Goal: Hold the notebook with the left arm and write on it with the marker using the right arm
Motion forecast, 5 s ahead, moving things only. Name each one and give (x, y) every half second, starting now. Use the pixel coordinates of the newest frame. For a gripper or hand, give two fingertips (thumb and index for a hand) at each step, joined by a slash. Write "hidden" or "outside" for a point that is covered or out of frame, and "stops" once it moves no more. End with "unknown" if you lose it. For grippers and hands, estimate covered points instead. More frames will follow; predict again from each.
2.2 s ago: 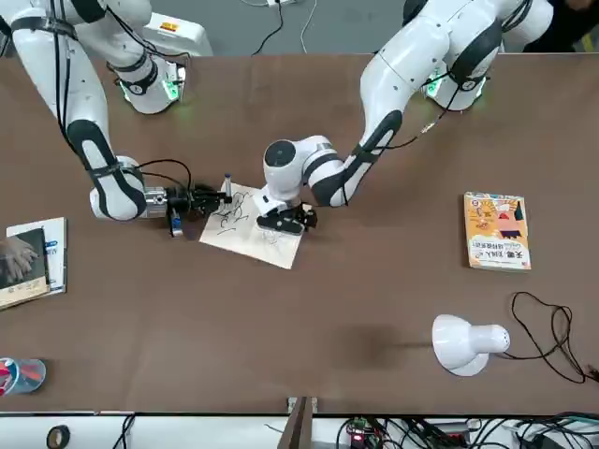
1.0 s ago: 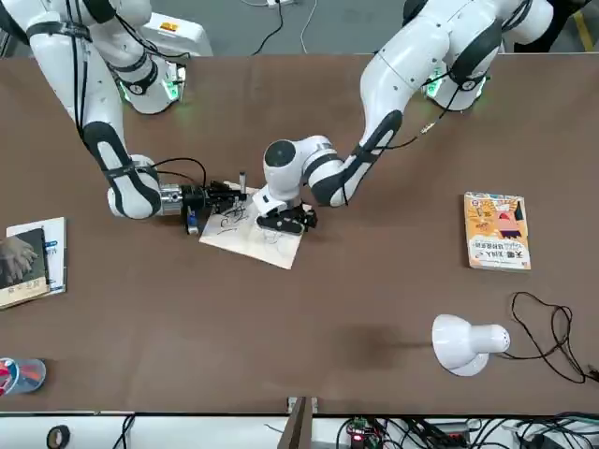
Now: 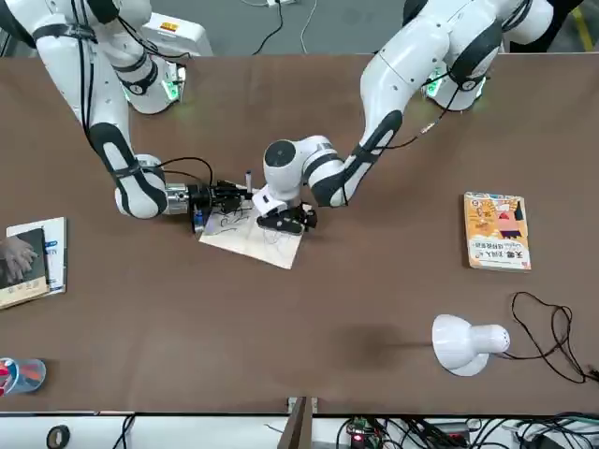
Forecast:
blue and white marker: (249, 187) (245, 191) (215, 191) (184, 192) (155, 200) (127, 219) (100, 239) (85, 254) (89, 262) (91, 266) (93, 266)
left gripper: (253, 196)/(253, 193) (249, 201)/(249, 197) (219, 201)/(219, 197) (190, 200)/(190, 197) (161, 208)/(161, 203) (134, 226)/(134, 221) (106, 244)/(106, 238) (92, 258)/(92, 251) (96, 265)/(96, 258) (98, 268)/(98, 260) (100, 269)/(99, 260)
right gripper: (265, 218)/(262, 224) (265, 218)/(262, 224) (265, 219)/(262, 225) (264, 219)/(261, 226) (271, 222)/(269, 229) (288, 227)/(288, 234) (306, 233)/(307, 240) (331, 234)/(335, 243) (369, 231)/(376, 242) (423, 223)/(429, 236) (484, 215)/(490, 227)

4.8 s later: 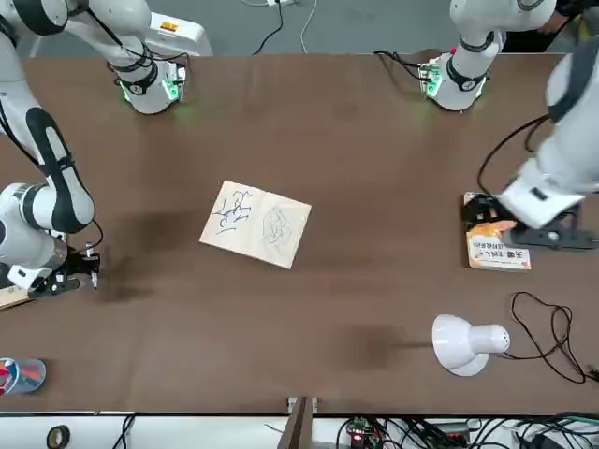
blue and white marker: (92, 266) (95, 266) (107, 267) stops
left gripper: (99, 268)/(99, 260) (100, 270)/(99, 259) (103, 271)/(100, 258) (116, 266)/(115, 255) (129, 261)/(130, 251) (116, 248)/(119, 236) (79, 226)/(84, 210) (57, 190)/(61, 171) (45, 168)/(49, 147) (36, 160)/(39, 137) (44, 176)/(48, 154)
right gripper: (462, 216)/(466, 230) (517, 213)/(526, 224) (571, 216)/(574, 225) (555, 214)/(557, 223) (538, 211)/(540, 221) (530, 207)/(532, 217) (520, 206)/(522, 218) (515, 198)/(518, 213) (523, 179)/(525, 195) (537, 157)/(538, 174) (540, 145)/(540, 162)
human hand: outside (548, 43)/(553, 50) (540, 43)/(546, 51) (539, 43)/(544, 51) (538, 44)/(543, 51) (539, 44)/(544, 51) (538, 45)/(544, 51) (536, 46)/(542, 51) (522, 44)/(528, 50) (501, 41)/(504, 48) outside

